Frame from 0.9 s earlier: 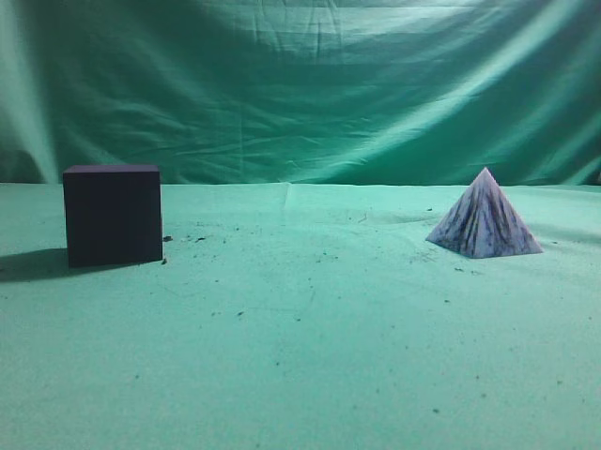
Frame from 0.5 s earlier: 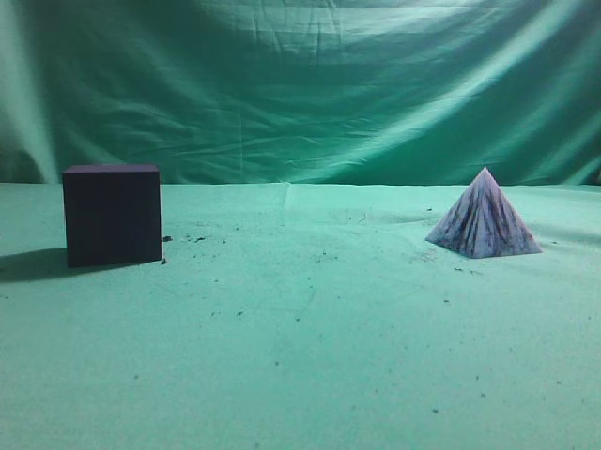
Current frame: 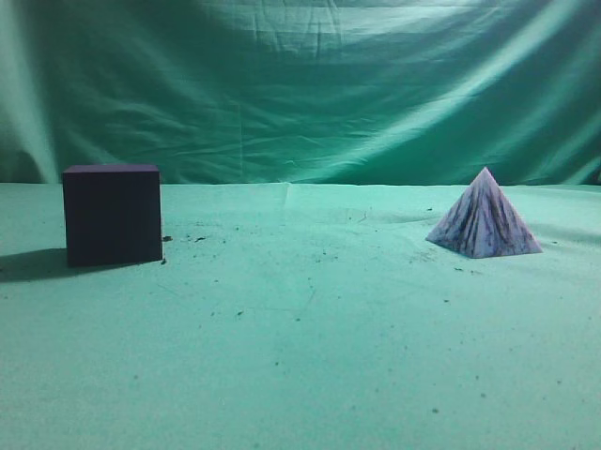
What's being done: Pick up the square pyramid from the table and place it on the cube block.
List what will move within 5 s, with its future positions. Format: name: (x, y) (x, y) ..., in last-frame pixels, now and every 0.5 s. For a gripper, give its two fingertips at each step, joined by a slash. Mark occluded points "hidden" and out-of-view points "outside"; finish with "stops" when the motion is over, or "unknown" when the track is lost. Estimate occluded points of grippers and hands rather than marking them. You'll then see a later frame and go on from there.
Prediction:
marbled square pyramid: (485, 221) (485, 221) (485, 221) (485, 221) (485, 221) (483, 221) (466, 224) (480, 219) (386, 196) (263, 170) (140, 143)
black robot gripper: outside outside outside outside (458, 137)/(528, 137) (430, 213)/(511, 208) (427, 248)/(496, 235) (451, 248)/(508, 233) (358, 220)/(414, 208) (235, 188)/(292, 178) (112, 155)/(170, 148)

